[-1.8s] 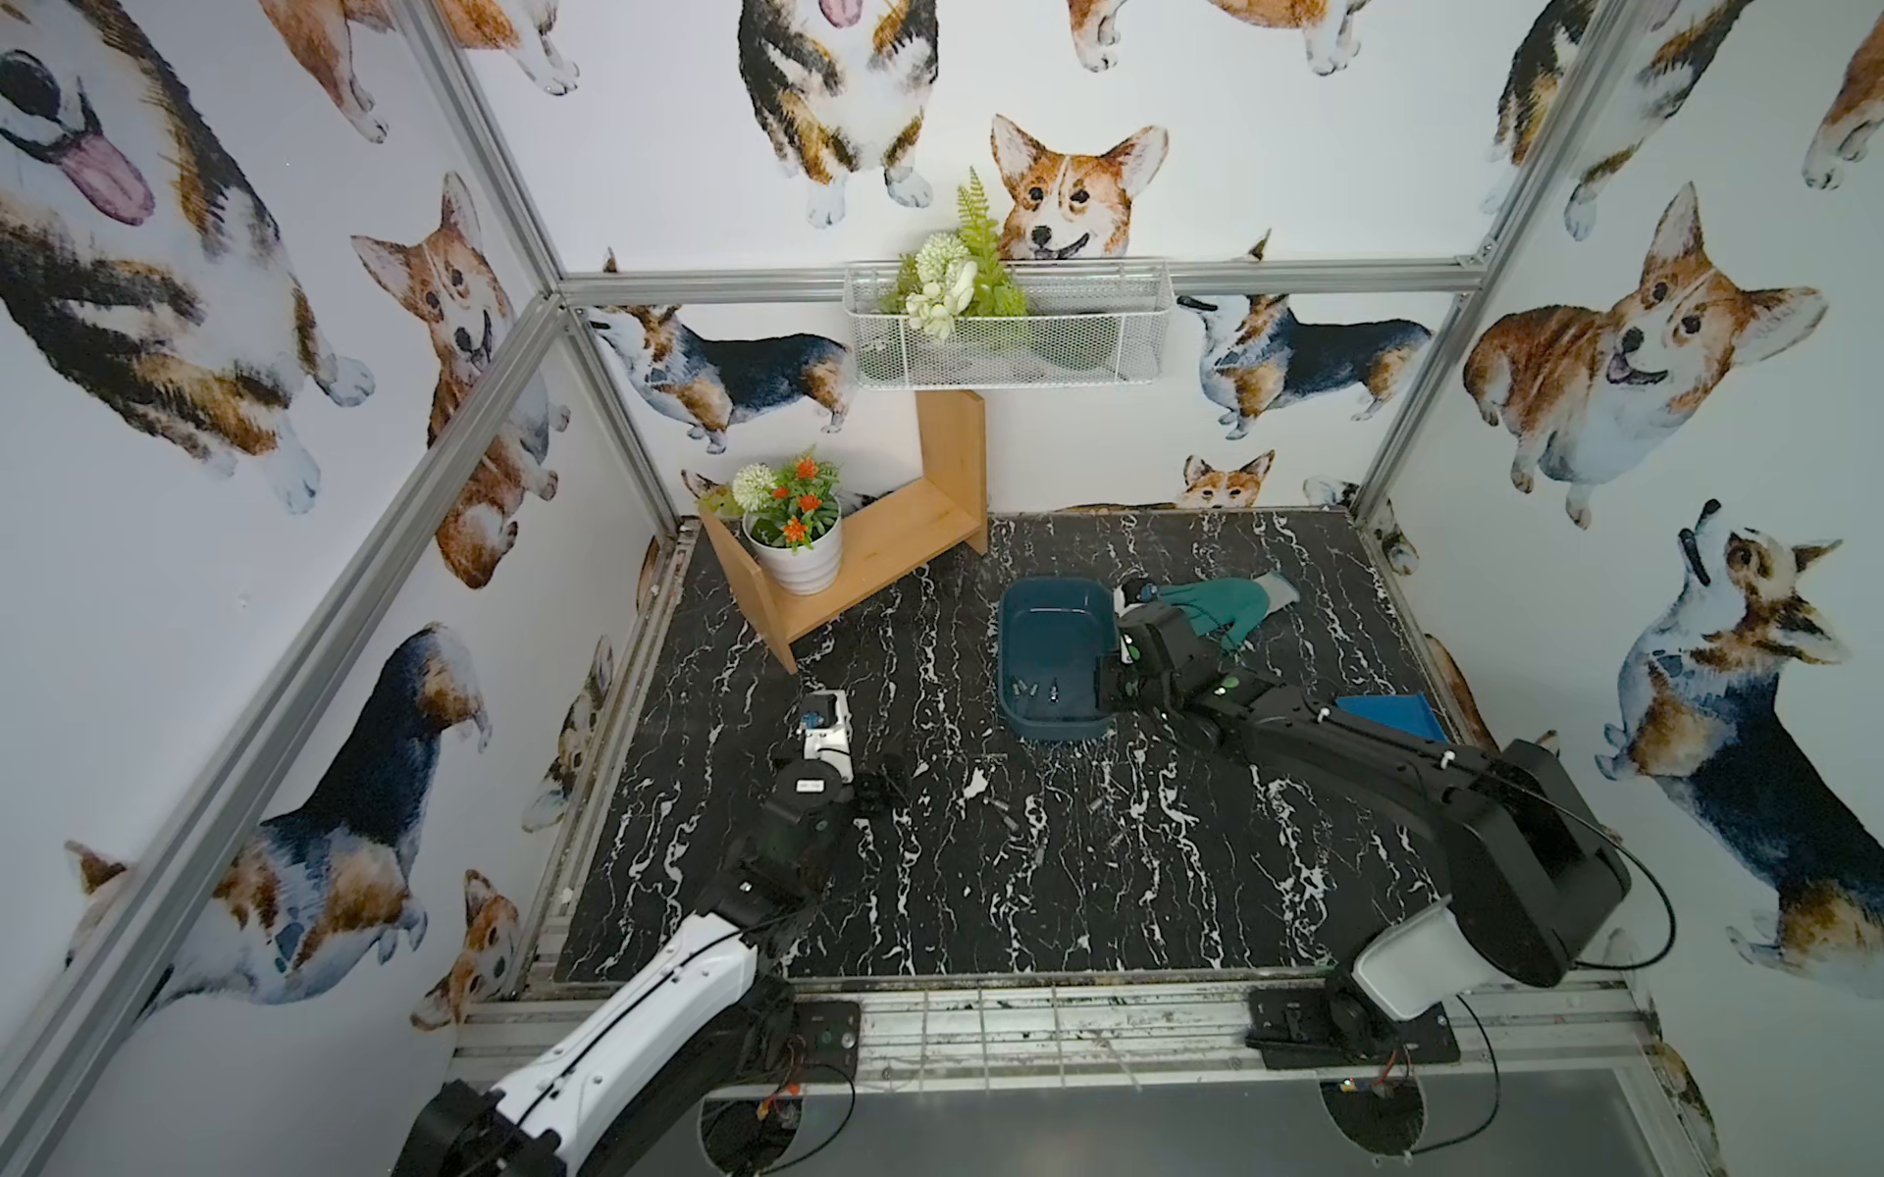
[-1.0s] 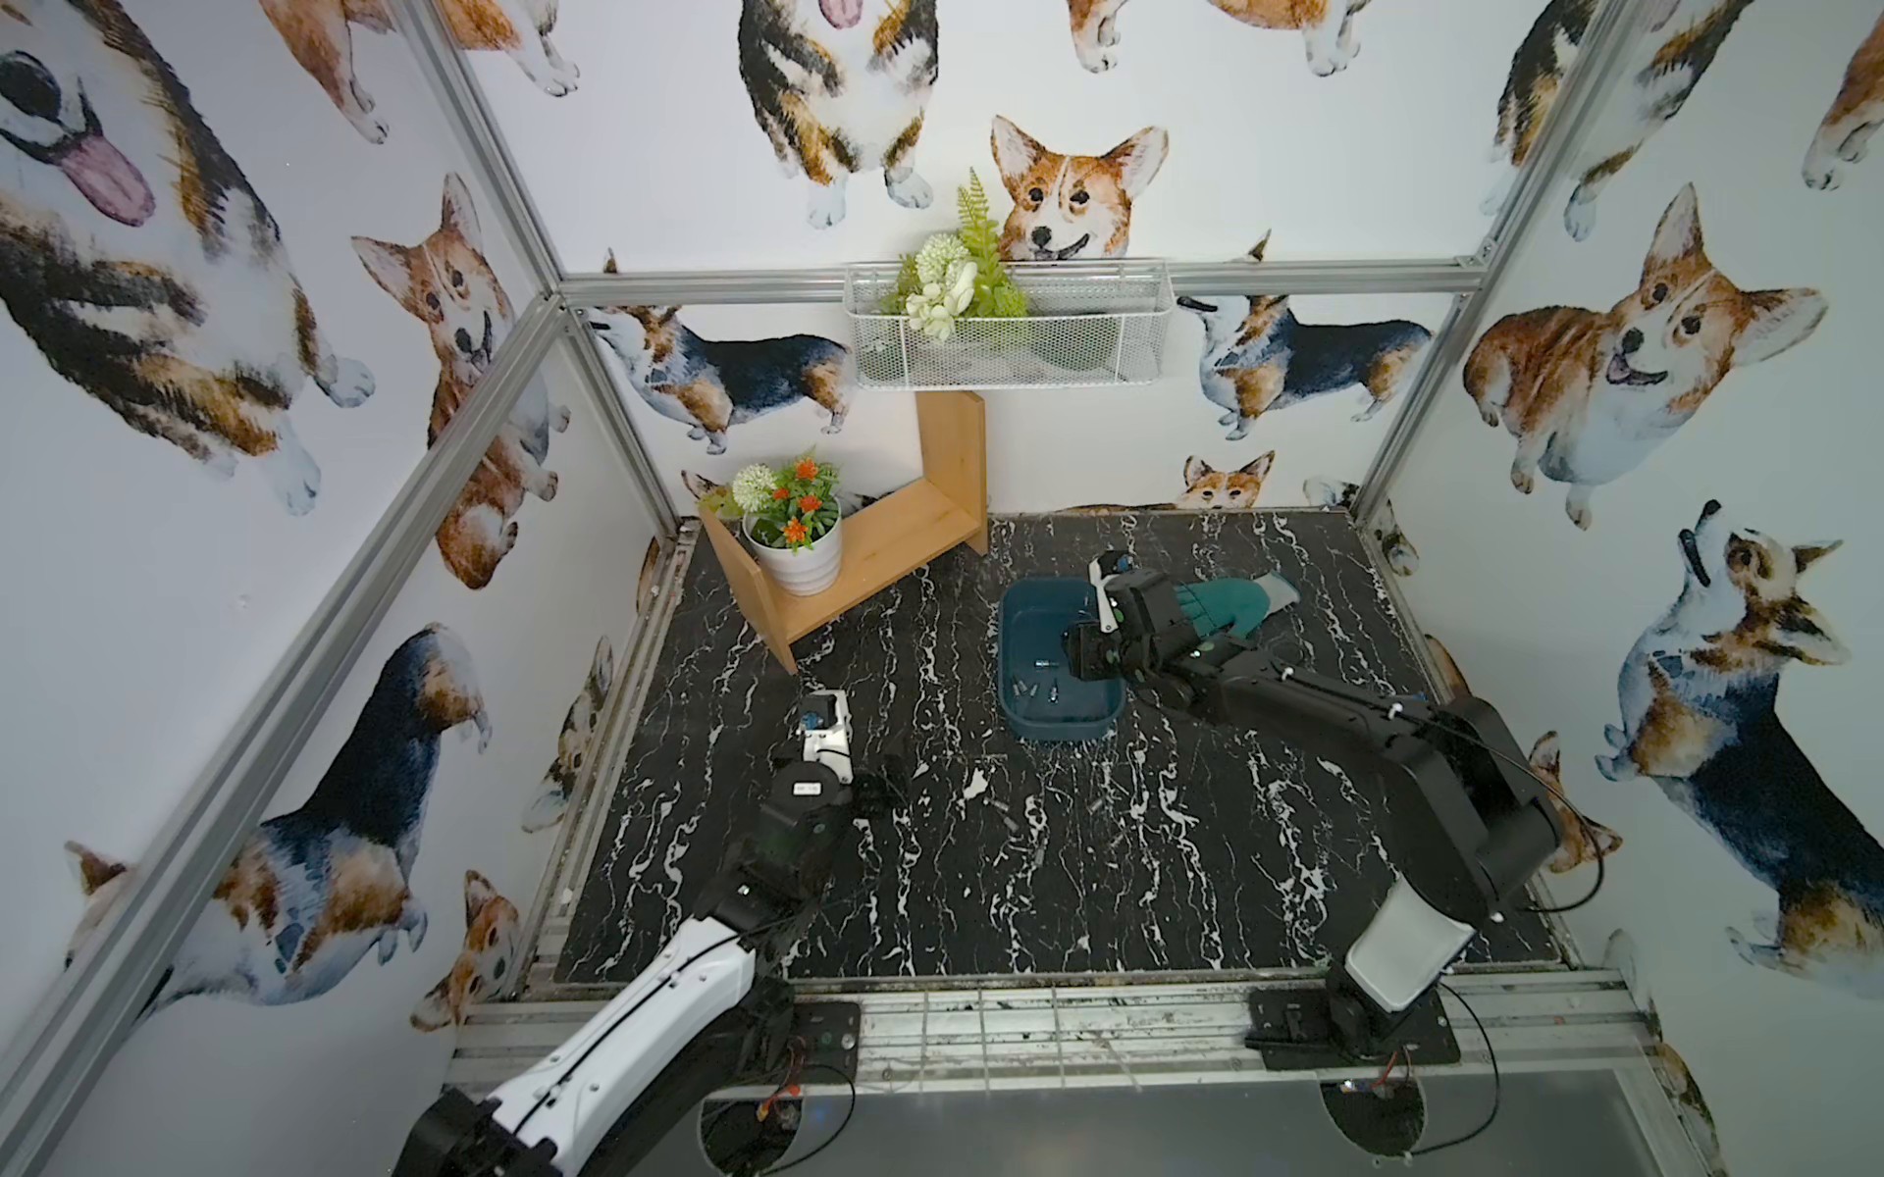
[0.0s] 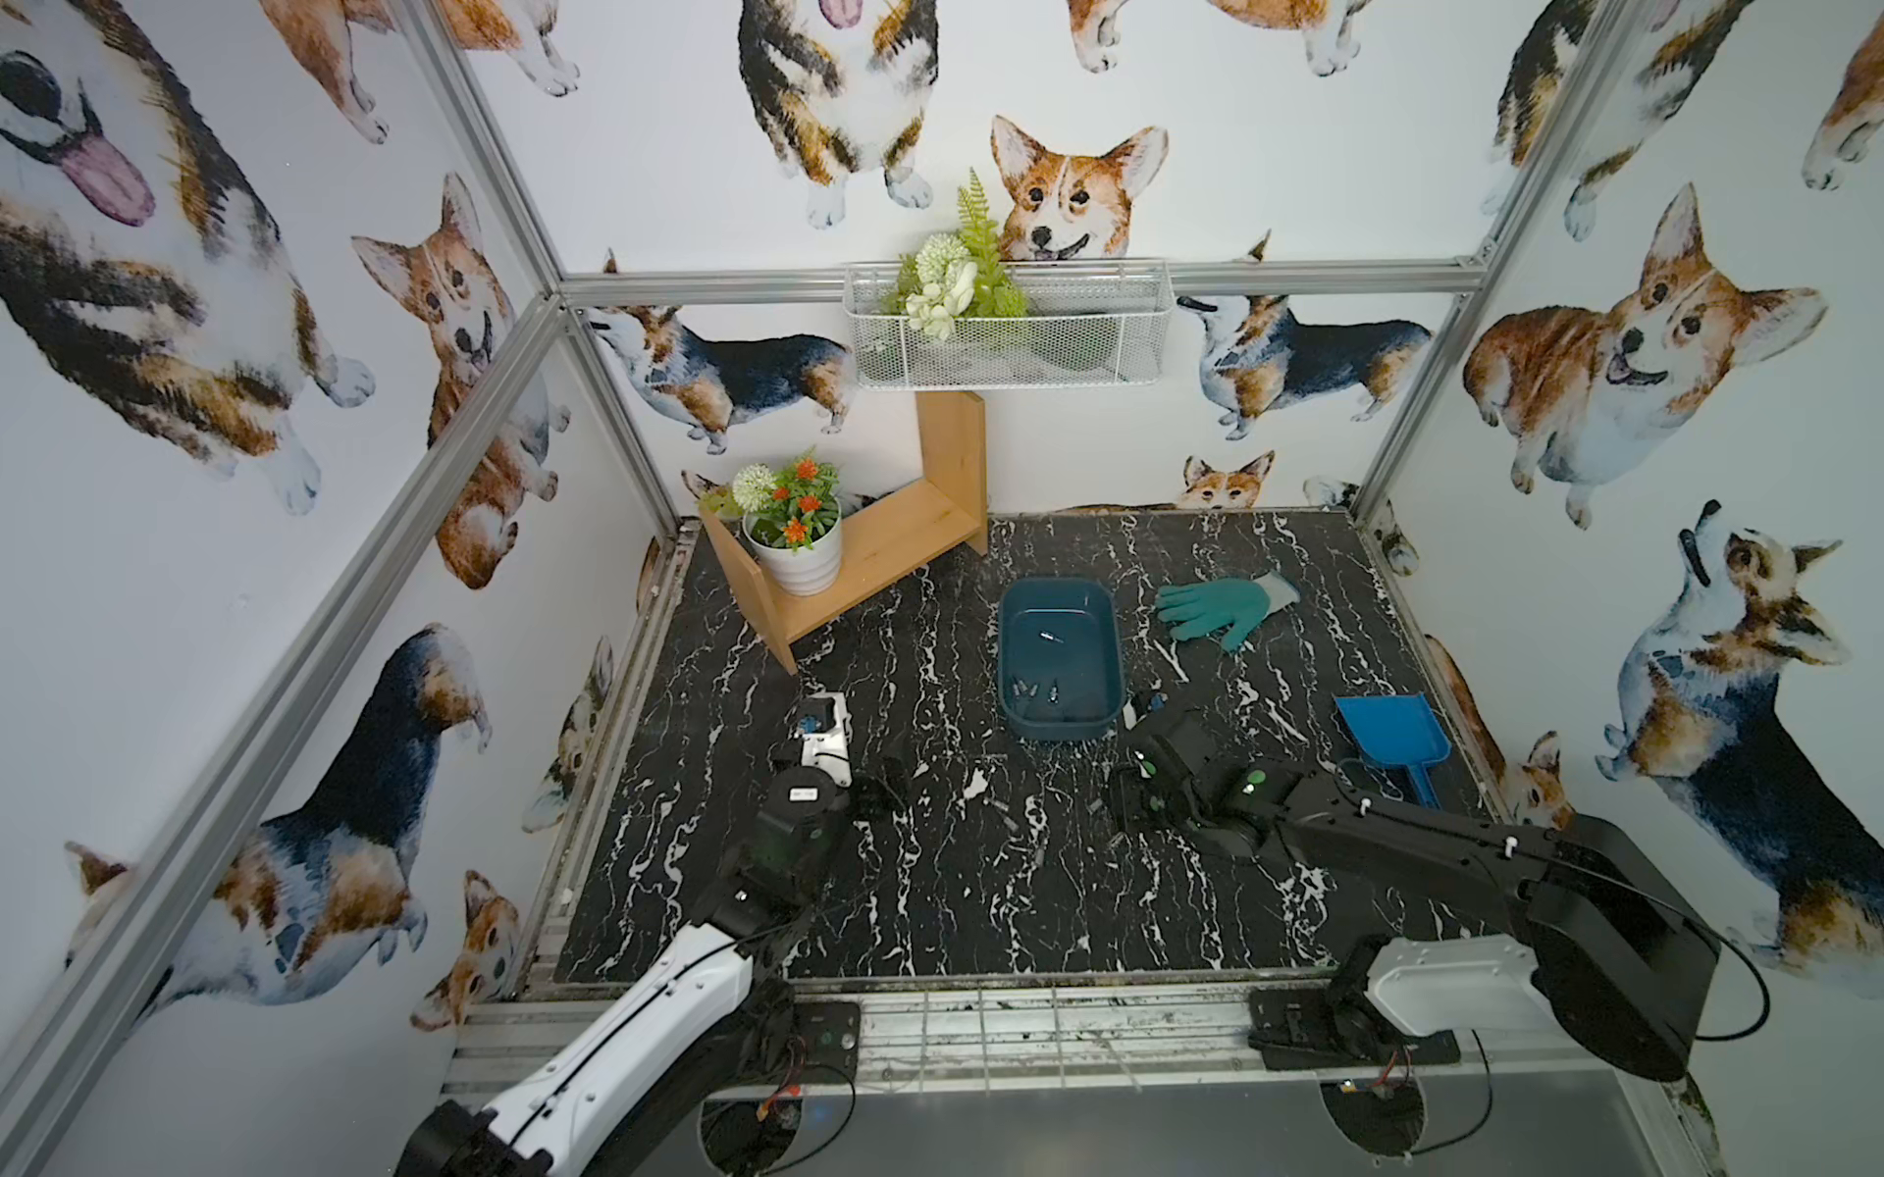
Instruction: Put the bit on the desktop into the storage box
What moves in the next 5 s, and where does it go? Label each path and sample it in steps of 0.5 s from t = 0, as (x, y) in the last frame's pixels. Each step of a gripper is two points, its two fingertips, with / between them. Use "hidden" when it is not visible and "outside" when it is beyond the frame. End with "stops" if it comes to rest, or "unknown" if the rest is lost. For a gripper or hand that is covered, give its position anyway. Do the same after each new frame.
small silver bit: (1089, 833) (1089, 833) (1089, 833) (1089, 833) (1089, 833) (1089, 833) (1089, 833) (1086, 768) (1089, 677) (1039, 691) (1036, 691)
left gripper: (886, 777)/(901, 803) (886, 777)/(901, 803) (886, 777)/(901, 803) (886, 777)/(901, 803) (886, 777)/(901, 803) (886, 777)/(901, 803) (886, 777)/(901, 803) (886, 777)/(901, 803) (886, 777)/(901, 803) (900, 769)/(915, 798) (964, 785)/(975, 821)
right gripper: (1113, 827)/(1107, 800) (1104, 830)/(1098, 806) (1098, 834)/(1092, 811) (1095, 833)/(1089, 812) (1077, 833)/(1071, 815) (1087, 838)/(1081, 827) (1091, 836)/(1085, 827) (1089, 774)/(1083, 762) (1089, 683)/(1089, 671) (1092, 677)/(1086, 649) (1152, 748)/(1144, 709)

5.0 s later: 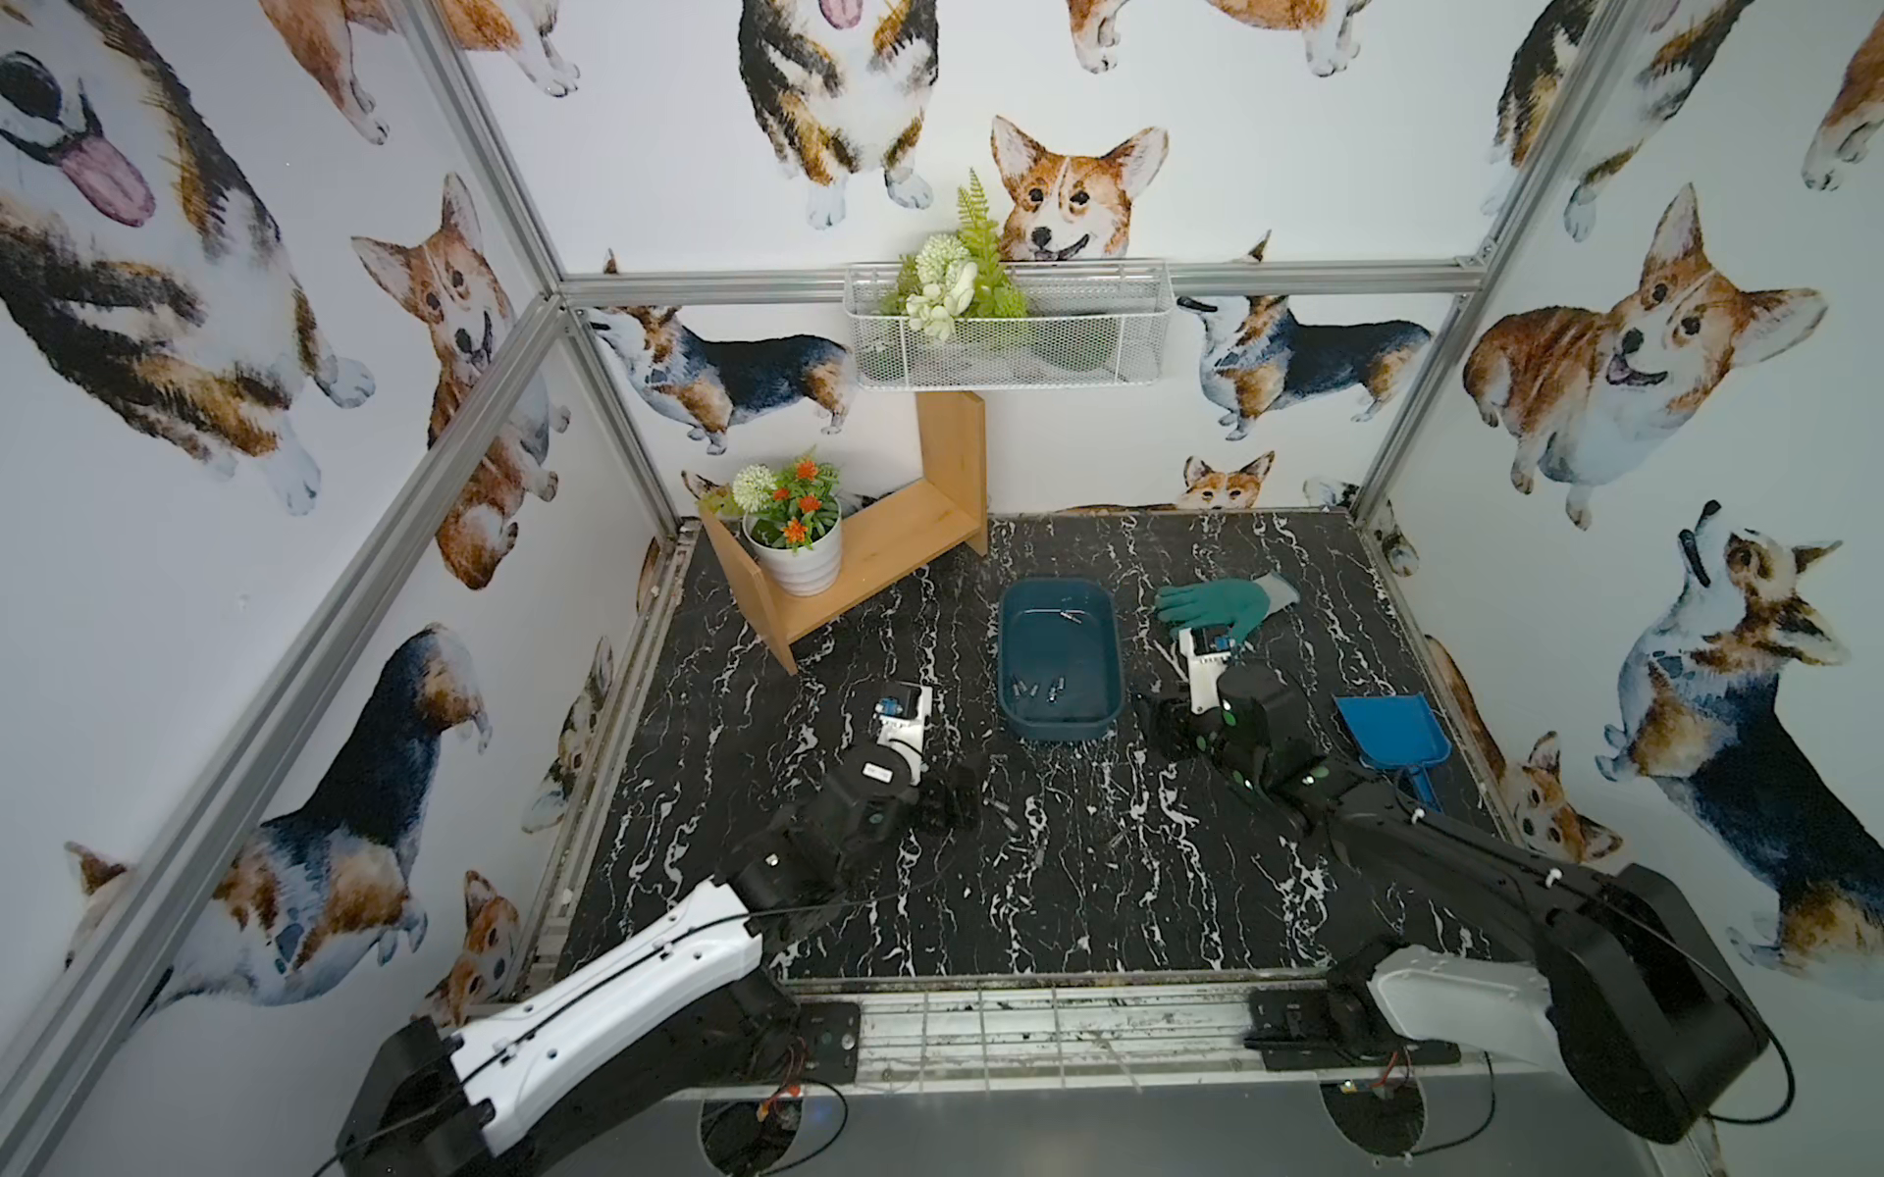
left gripper: (960, 783)/(971, 818) (1022, 822)/(1029, 857) (1071, 843)/(1075, 877) (1090, 847)/(1091, 878) (1084, 850)/(1084, 874) (1083, 856)/(1083, 868) (1086, 856)/(1086, 866) (1084, 852)/(1084, 861) (1066, 807)/(1066, 816) (1060, 729)/(1060, 738) (1064, 678)/(1064, 692)
right gripper: (1151, 747)/(1142, 709) (1170, 757)/(1163, 711) (1183, 759)/(1177, 710) stops

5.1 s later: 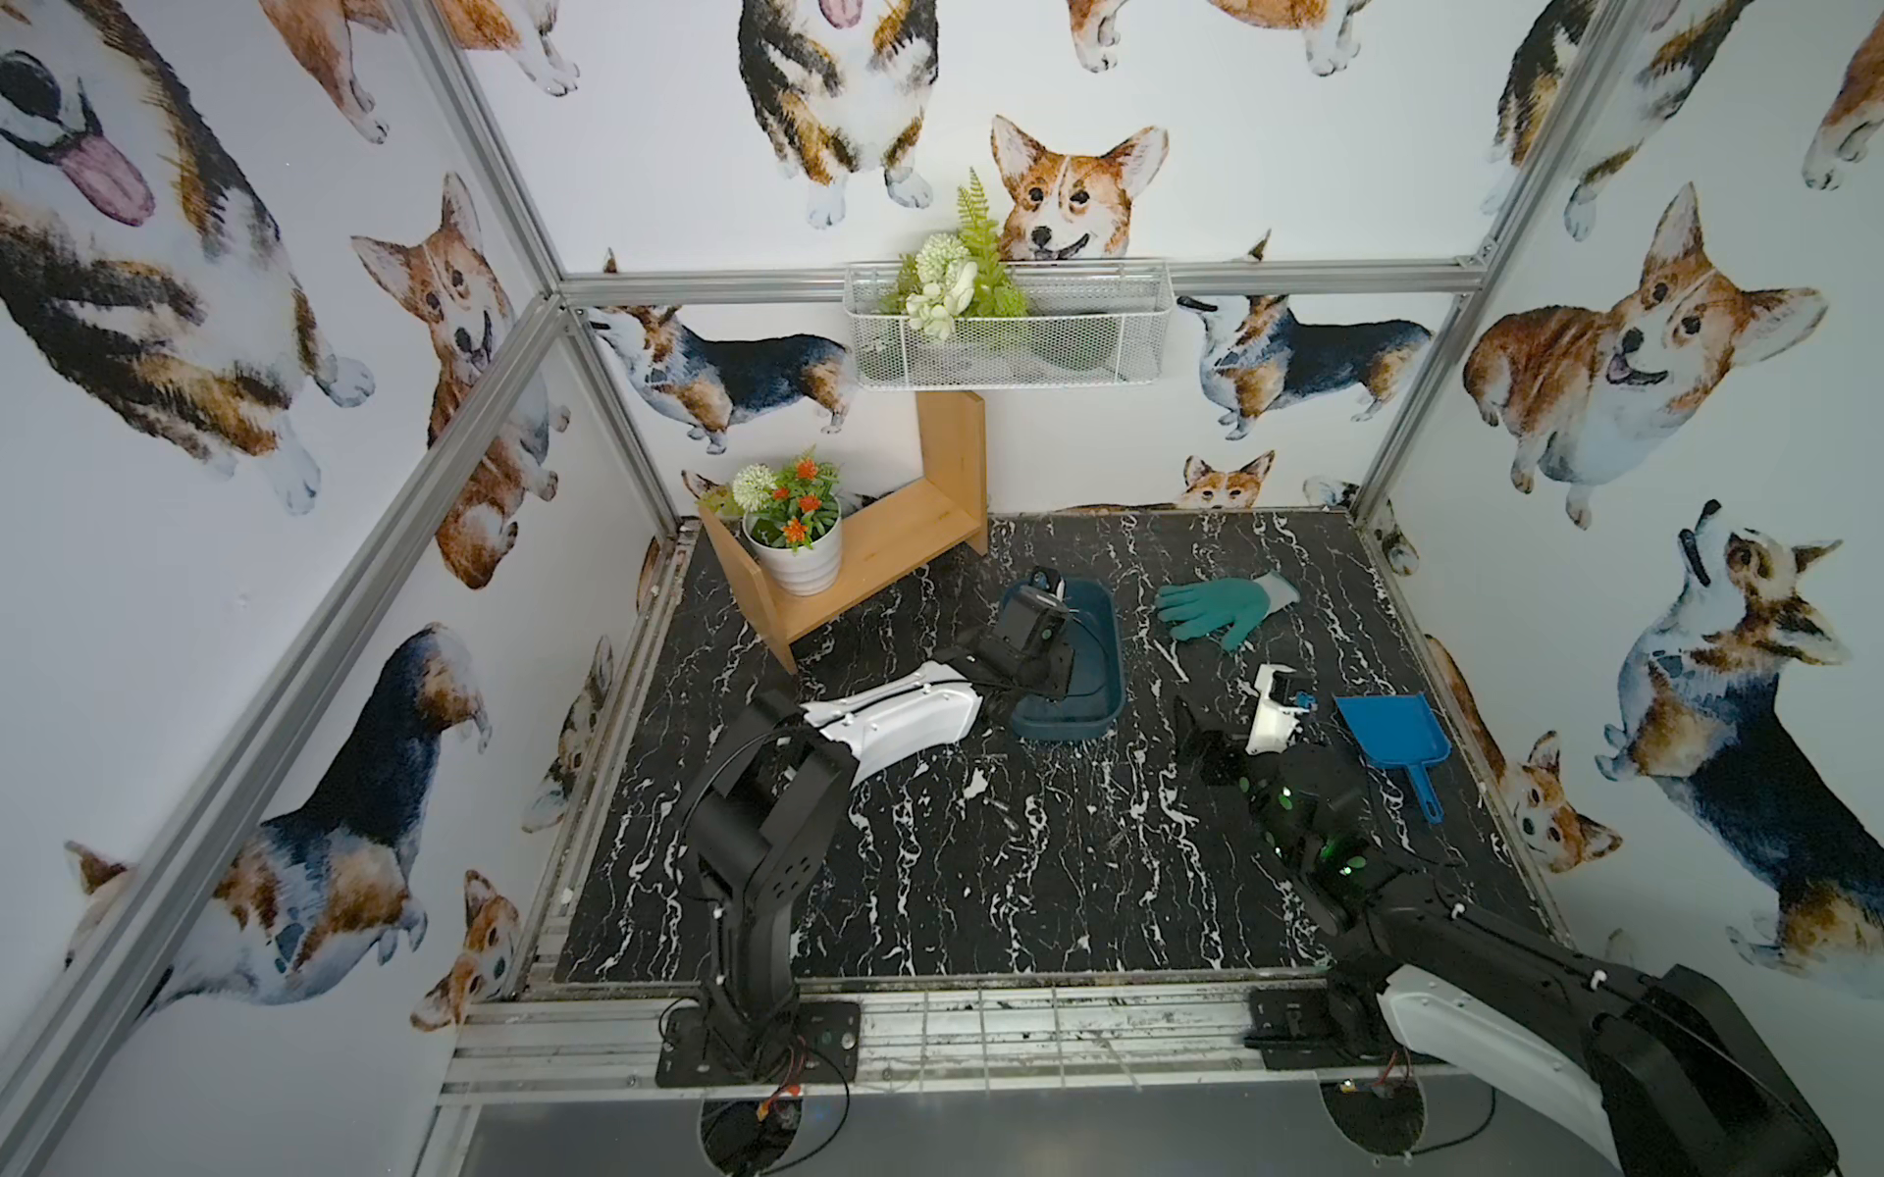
small silver bit: (1104, 865) (1104, 865) (1104, 865) (1104, 865) (1104, 865) (1104, 865) (1104, 865) (1104, 865) (1104, 857) (1115, 766) (1083, 700)
left gripper: (1066, 671)/(1066, 686) (1033, 659)/(1036, 691) (943, 743)/(952, 776) (905, 775)/(917, 807) stops
right gripper: (1186, 762)/(1181, 712) (1169, 756)/(1163, 709) (1122, 811)/(1117, 770) (1107, 847)/(1101, 812) (1112, 864)/(1107, 835) (1107, 865)/(1101, 841) (1101, 871)/(1096, 853) (1104, 871)/(1101, 859) (1104, 863)/(1101, 851) (1115, 771)/(1112, 760) (1083, 706)/(1082, 694)

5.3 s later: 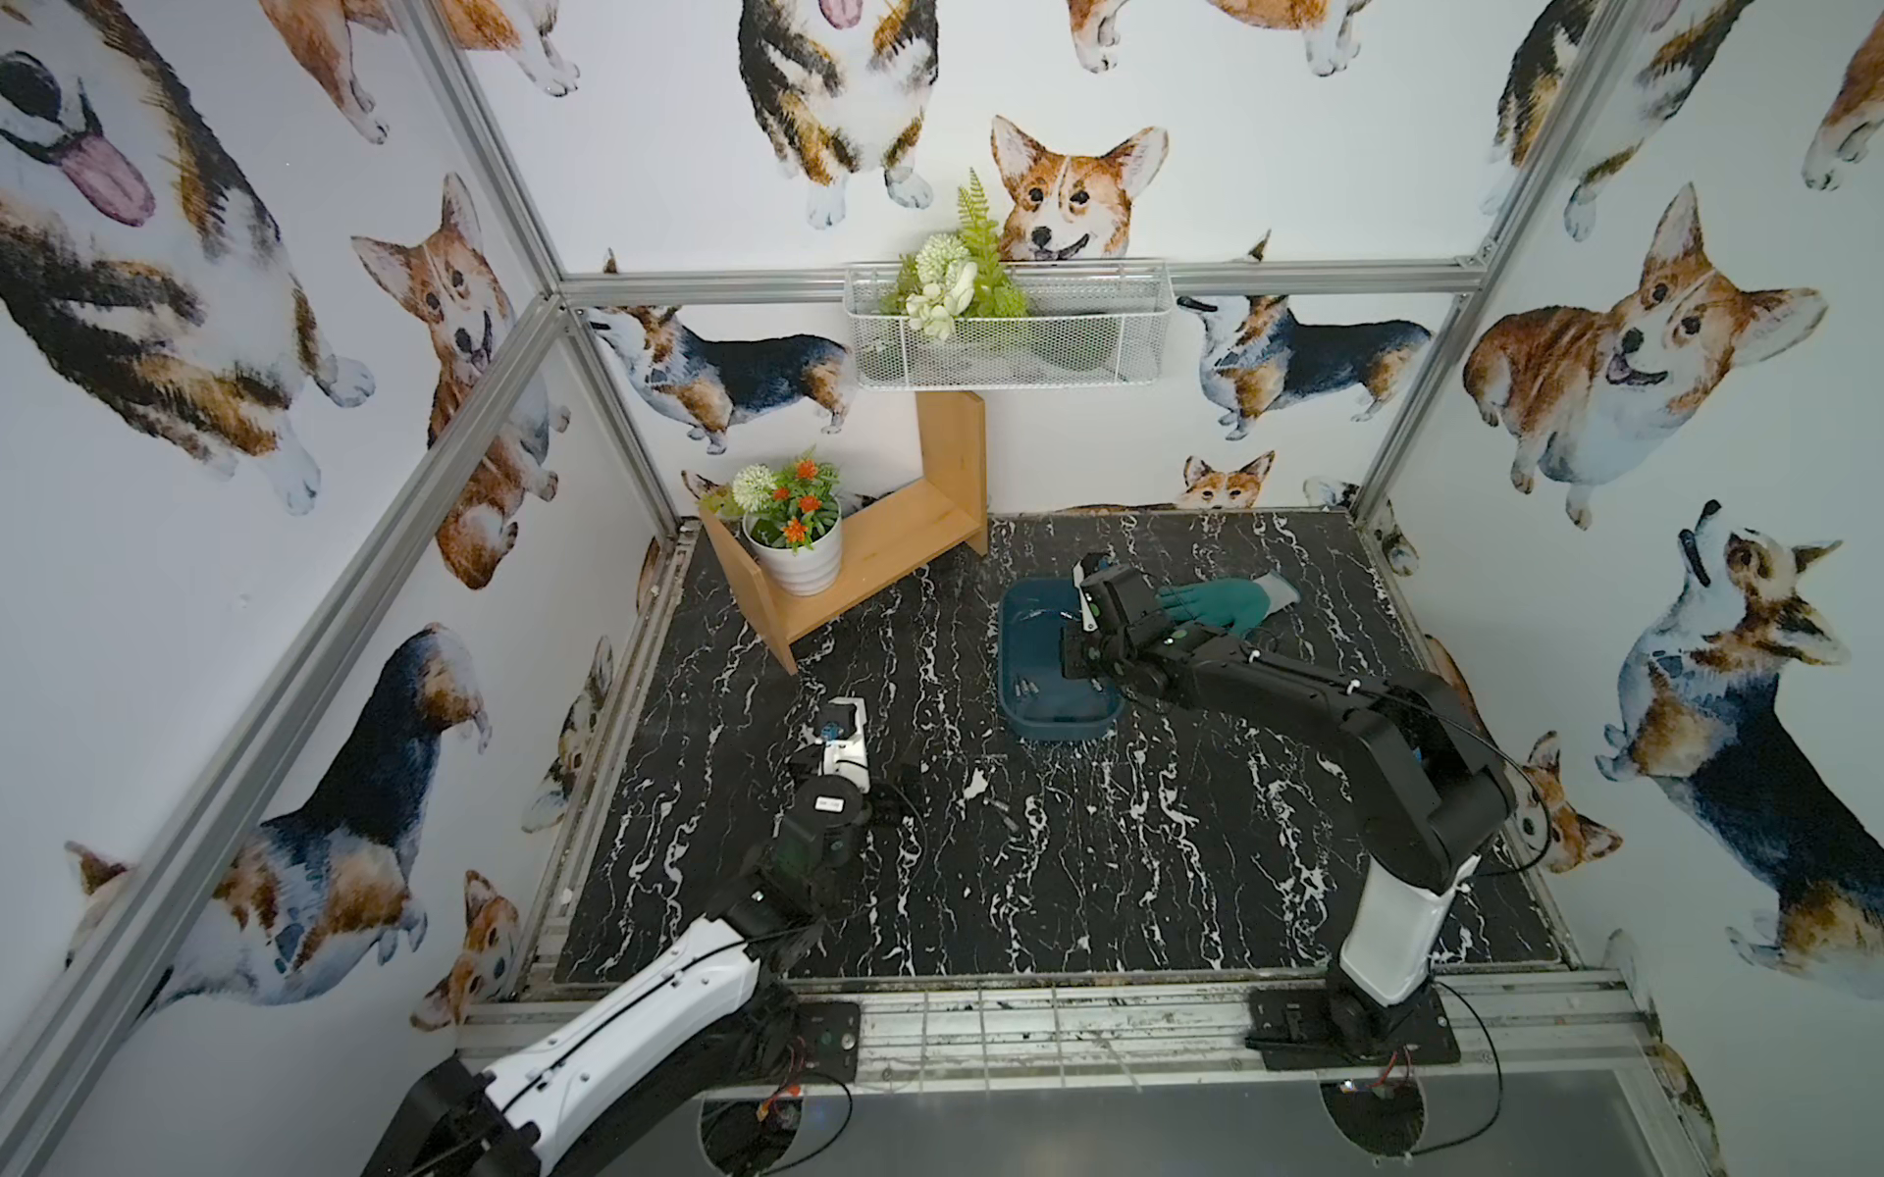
small silver bit: (1010, 821) (1010, 821) (1010, 821) (1010, 821) (1010, 821) (1010, 821) (1010, 821) (1012, 795) (1044, 732) (1068, 682) hidden
right gripper: (1063, 668)/(1063, 656) (1056, 701)/(1042, 675) (1019, 783)/(999, 754) (1009, 818)/(988, 791) (1012, 825)/(993, 801) (1013, 827)/(1003, 814) (1013, 827)/(1004, 815) (1015, 801)/(1006, 790) (1047, 738)/(1040, 727) (1071, 690)/(1064, 673) (1054, 703)/(1041, 679)

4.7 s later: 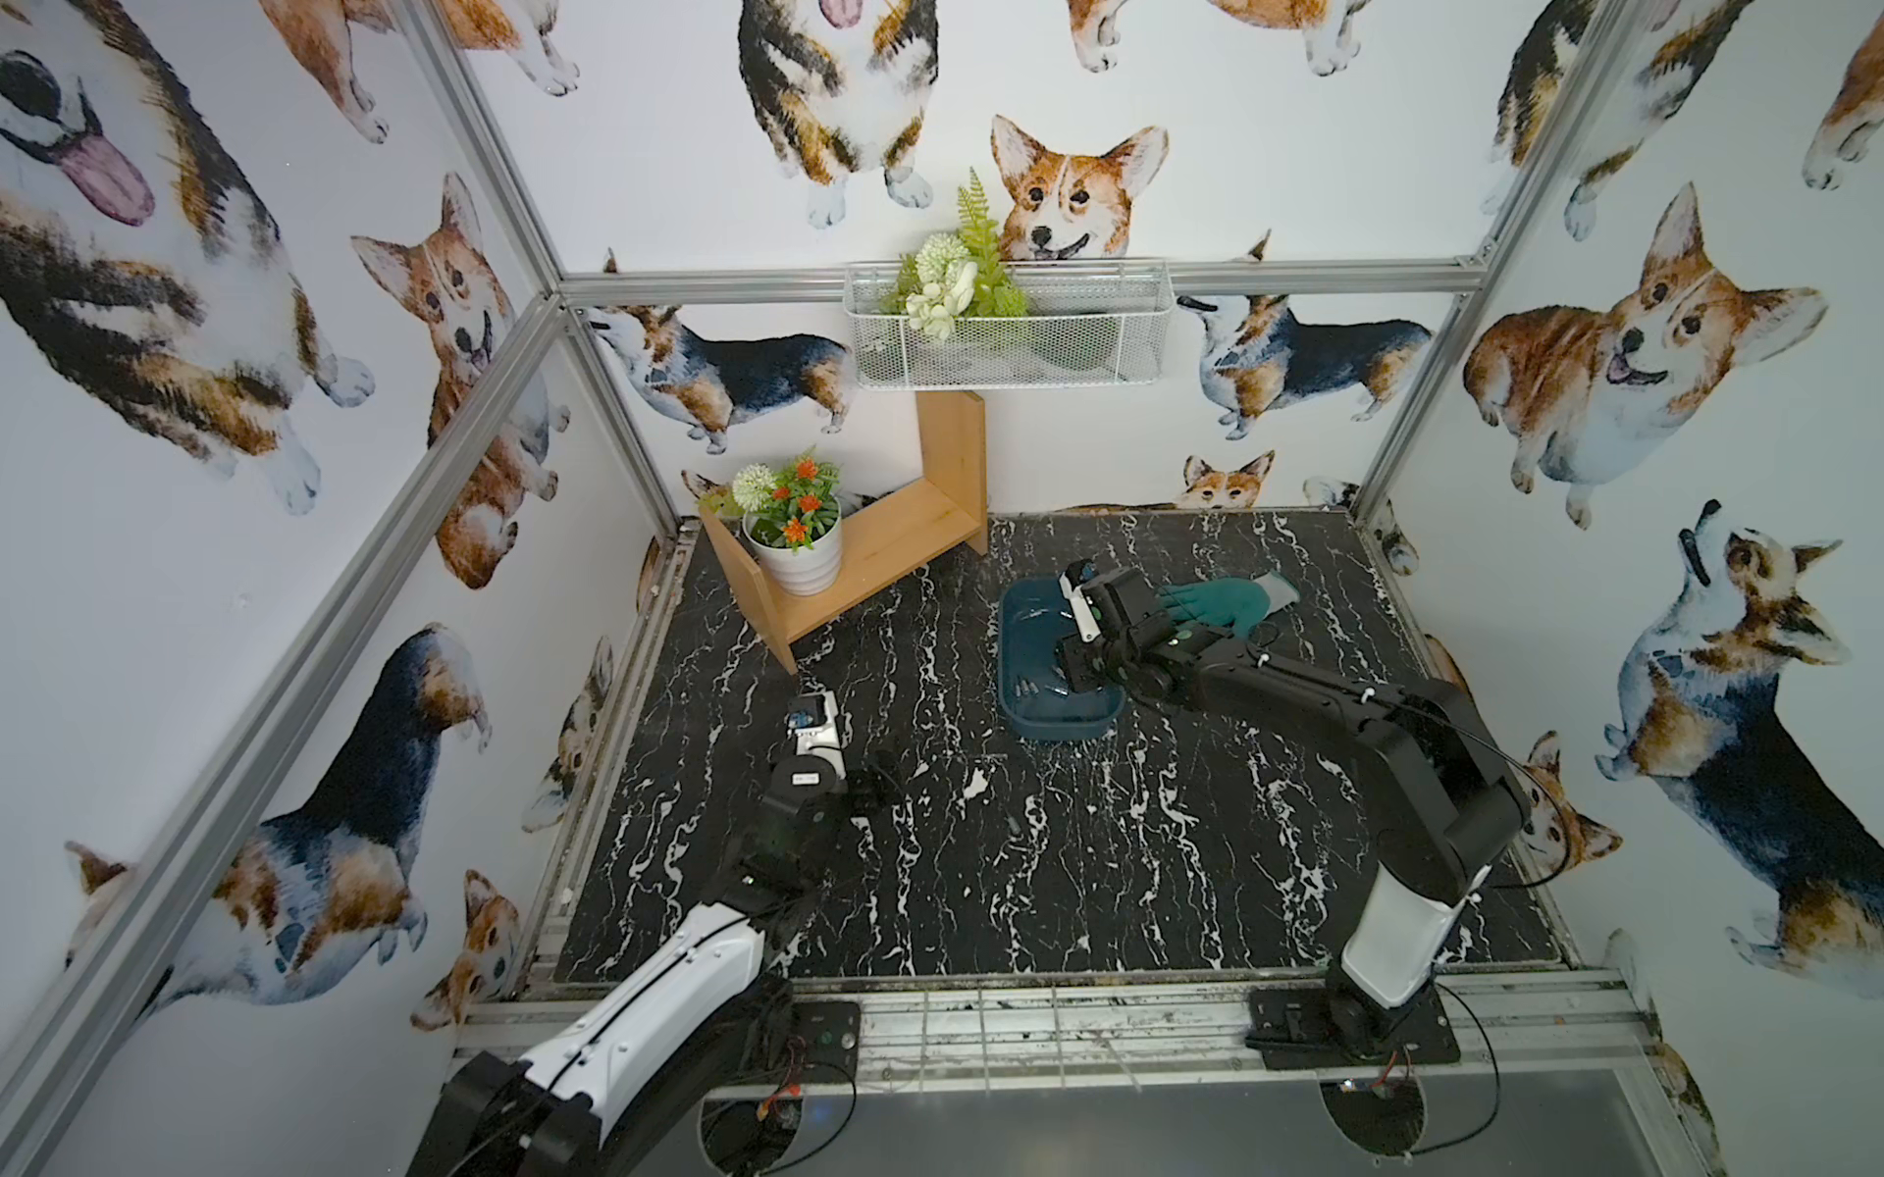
small silver bit: (1018, 853) (1018, 853) (1018, 853) (1018, 853) (1018, 853) (1018, 853) (1021, 842) (1042, 776) (1082, 686) (1065, 664) (1078, 675)
right gripper: (1069, 686)/(1060, 665) (1042, 718)/(1024, 691) (998, 830)/(977, 803) (1022, 853)/(1004, 827) (1022, 856)/(1007, 836) (1022, 859)/(1013, 847) (1024, 848)/(1015, 836) (1044, 782)/(1036, 770) (1084, 692)/(1079, 679) (1071, 672)/(1066, 649) (1100, 677)/(1096, 642)

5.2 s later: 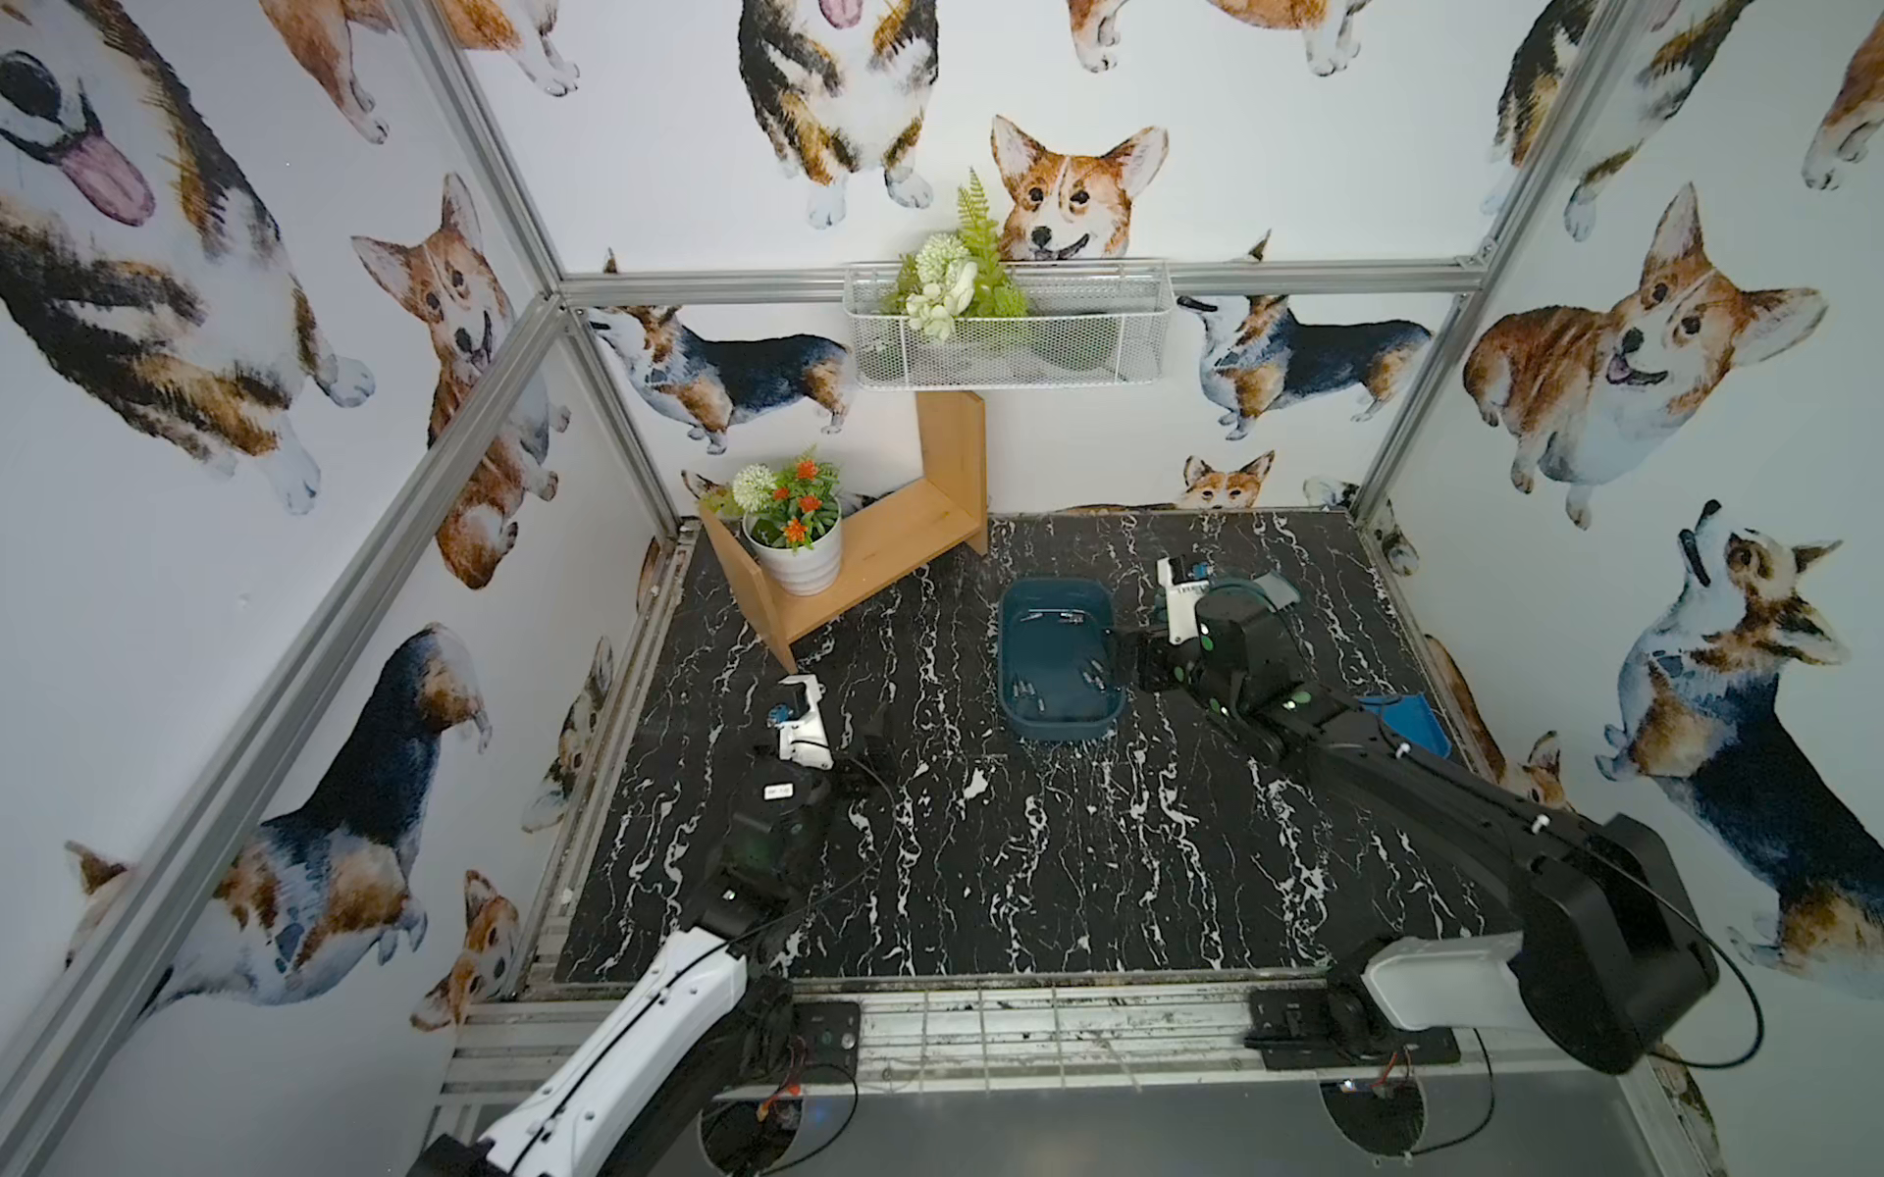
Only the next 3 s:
left gripper: (866, 742)/(892, 777) (851, 724)/(877, 756) (829, 720)/(855, 744) (813, 716)/(839, 734) (814, 707)/(841, 728) stops
right gripper: (1113, 680)/(1110, 639) (1201, 739)/(1198, 686) (1223, 745)/(1227, 701) (1240, 749)/(1249, 711) stops

